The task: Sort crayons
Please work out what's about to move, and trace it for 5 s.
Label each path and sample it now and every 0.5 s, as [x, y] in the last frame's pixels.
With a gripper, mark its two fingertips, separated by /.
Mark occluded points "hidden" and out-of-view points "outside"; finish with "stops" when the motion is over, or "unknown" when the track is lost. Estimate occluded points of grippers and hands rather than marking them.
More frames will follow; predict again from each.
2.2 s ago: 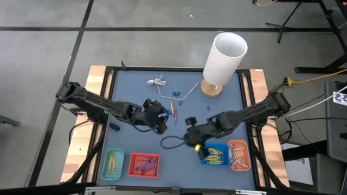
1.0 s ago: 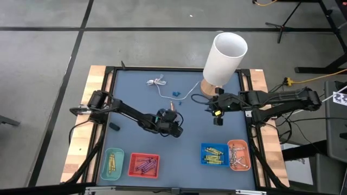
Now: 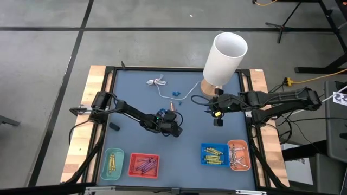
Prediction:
pink crayon: [176, 116] hidden [169, 153] [160, 156] [147, 159] [146, 159] stops
purple crayon: [173, 110] [173, 110] [173, 110] [173, 110] [173, 110] [173, 110] [173, 110] [173, 111] [171, 113] [168, 119] [171, 123]
robot's left gripper: [174, 121]/[177, 123] [175, 123]/[176, 123] [174, 142]/[174, 143] [143, 162]/[143, 163] [139, 163]/[139, 163] [137, 160]/[139, 164] [138, 159]/[140, 164] [139, 158]/[140, 163] [139, 158]/[140, 163] [141, 156]/[142, 161] [157, 132]/[159, 137]
robot's right gripper: [205, 111]/[205, 106] [205, 111]/[205, 106] [203, 111]/[204, 106] [185, 114]/[186, 109] [176, 110]/[178, 107] [172, 110]/[175, 107] [172, 113]/[175, 109] [173, 115]/[175, 111] [172, 117]/[175, 113] [172, 117]/[174, 113] [177, 118]/[179, 114]

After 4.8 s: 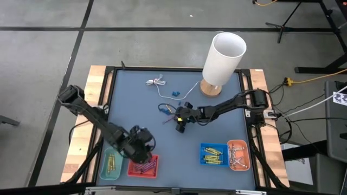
purple crayon: [169, 120] [175, 128] [177, 132] [177, 133] [169, 140] [150, 162] [146, 164] [143, 165] stops
robot's left gripper: [150, 142]/[152, 147] [170, 127]/[172, 132] [173, 132]/[175, 136] [173, 135]/[173, 136] [171, 138]/[171, 138] [151, 163]/[151, 163] [138, 166]/[138, 167] [137, 163]/[138, 168] [139, 162]/[140, 166] [147, 152]/[148, 156] [154, 139]/[155, 144]
robot's right gripper: [174, 119]/[175, 115] [184, 117]/[185, 112] [192, 113]/[194, 109] [194, 111]/[195, 107] [188, 111]/[190, 107] [177, 112]/[179, 107] [170, 107]/[172, 103] [169, 110]/[171, 106] [169, 112]/[171, 109] stops

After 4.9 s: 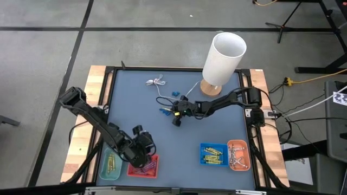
yellow crayon: [168, 110] [167, 125] [167, 127] [166, 129] [165, 129] [165, 129] [165, 129] hidden hidden hidden hidden
robot's left gripper: [153, 141]/[154, 146] [158, 132]/[159, 136] [163, 127]/[164, 132] [163, 128]/[164, 133] [163, 130]/[163, 133] [163, 131]/[163, 132] [163, 132]/[163, 132] [148, 151]/[148, 151] [111, 167]/[111, 168] [106, 167]/[107, 169] [129, 159]/[130, 161]
robot's right gripper: [170, 111]/[171, 110] [170, 124]/[170, 124] [168, 128]/[168, 127] [166, 130]/[166, 130] [166, 130]/[166, 130] [166, 130]/[165, 129] [166, 131]/[165, 129] [170, 134]/[168, 131] [170, 134]/[169, 132] [171, 135]/[169, 132] [174, 130]/[174, 130]

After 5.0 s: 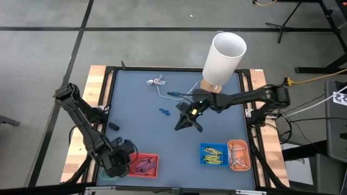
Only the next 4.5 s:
robot's left gripper: [129, 159]/[130, 161] [156, 130]/[156, 130] [151, 106]/[151, 106] [143, 105]/[143, 105] [135, 103]/[135, 103] [137, 106]/[137, 106] stops
robot's right gripper: [174, 130]/[174, 130] [196, 116]/[196, 116] [217, 102]/[217, 102] [216, 112]/[216, 112] [218, 114]/[218, 114] [220, 113]/[220, 113] [217, 115]/[217, 115] [216, 111]/[216, 111] stops

